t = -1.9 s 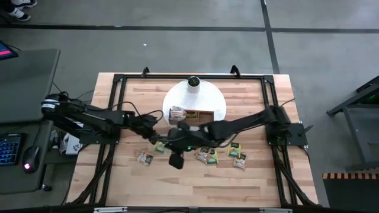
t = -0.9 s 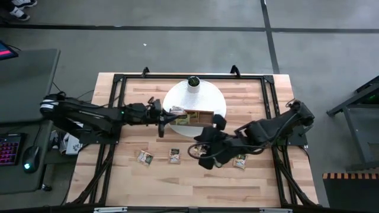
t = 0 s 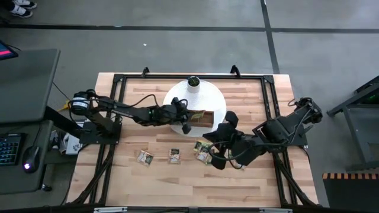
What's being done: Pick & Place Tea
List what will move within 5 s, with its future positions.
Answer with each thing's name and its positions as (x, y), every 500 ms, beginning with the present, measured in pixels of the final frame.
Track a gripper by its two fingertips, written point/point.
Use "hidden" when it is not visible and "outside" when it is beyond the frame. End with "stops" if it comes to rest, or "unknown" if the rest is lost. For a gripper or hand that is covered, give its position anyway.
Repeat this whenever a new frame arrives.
robot's left gripper: (196, 112)/(196, 112) (192, 110)/(192, 110) (190, 109)/(190, 109) (191, 111)/(191, 111) (190, 106)/(193, 110) (189, 98)/(191, 103) (171, 120)/(172, 125) (150, 142)/(150, 142) (137, 150)/(137, 150) (138, 155)/(138, 155) (140, 157)/(140, 157)
robot's right gripper: (204, 135)/(204, 135) (204, 135)/(204, 135) (204, 135)/(204, 135) (204, 135)/(204, 135) (204, 136)/(204, 136) (204, 136)/(204, 136) (195, 141)/(195, 141) (174, 154)/(174, 154) (165, 156)/(165, 156) (164, 156)/(164, 156) (166, 154)/(166, 154)

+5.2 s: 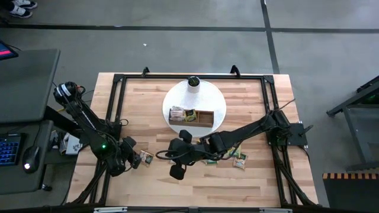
beige tea bag: (174, 156) hidden hidden hidden hidden hidden hidden hidden hidden (171, 149) (171, 149)
robot's right gripper: (166, 155)/(166, 155) (165, 156)/(165, 156) (161, 157)/(162, 156) (148, 161)/(152, 159) (149, 157)/(154, 157) (149, 157)/(154, 158) (152, 161)/(157, 160) (150, 168)/(153, 164) (157, 177)/(155, 170) (157, 164)/(155, 158) (158, 165)/(155, 160)

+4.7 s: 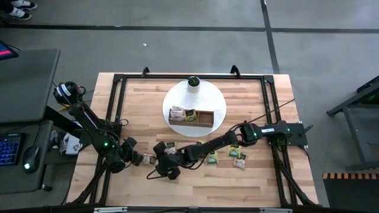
robot's left gripper: (142, 159)/(142, 159) (144, 159)/(144, 159) (143, 160)/(143, 160) (143, 159)/(143, 159) (143, 159)/(143, 159) (145, 160)/(145, 160) (147, 159)/(147, 159) (151, 156)/(151, 156) stops
robot's right gripper: (158, 164)/(155, 159) (158, 163)/(155, 158) (158, 158)/(155, 153) (157, 160)/(154, 156) (156, 159)/(155, 158) (157, 161)/(157, 161) (160, 155)/(160, 155) (168, 144)/(168, 144) (193, 121)/(193, 121) (198, 104)/(198, 104) (204, 113)/(204, 113)

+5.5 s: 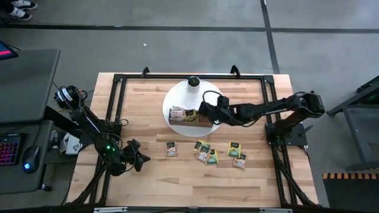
robot's right gripper: (204, 109)/(204, 109) (207, 107)/(207, 107) (212, 114)/(212, 114) (209, 117)/(209, 117) (208, 118)/(208, 118) (210, 114)/(210, 114) (209, 113)/(209, 113) (208, 117)/(210, 117) (209, 118)/(210, 118) (204, 120)/(205, 119) (209, 134)/(208, 129)

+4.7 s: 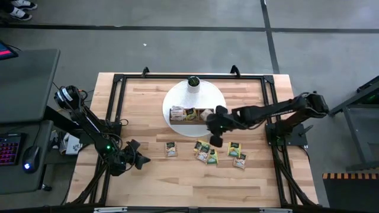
robot's right gripper: (207, 129)/(207, 127) (213, 133)/(211, 124) (215, 129)/(212, 121) (211, 127)/(208, 119) (211, 120)/(209, 112) (209, 120)/(208, 116) (206, 119)/(206, 119) (204, 112)/(204, 112) stops

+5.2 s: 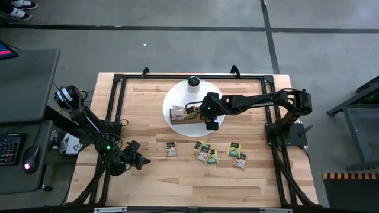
beige tea bag: (203, 155) (203, 155) (203, 155) (203, 155) (203, 155) (203, 155) (203, 155) (202, 155) (202, 155) (201, 152) (199, 144)
robot's right gripper: (203, 114)/(203, 112) (201, 99)/(202, 94) (201, 124)/(203, 119) (204, 148)/(205, 143) (206, 153)/(209, 148) (206, 153)/(210, 148) (207, 151)/(211, 146) (205, 155)/(209, 150) (205, 152)/(207, 149) (206, 151)/(206, 151) (204, 145)/(204, 145)

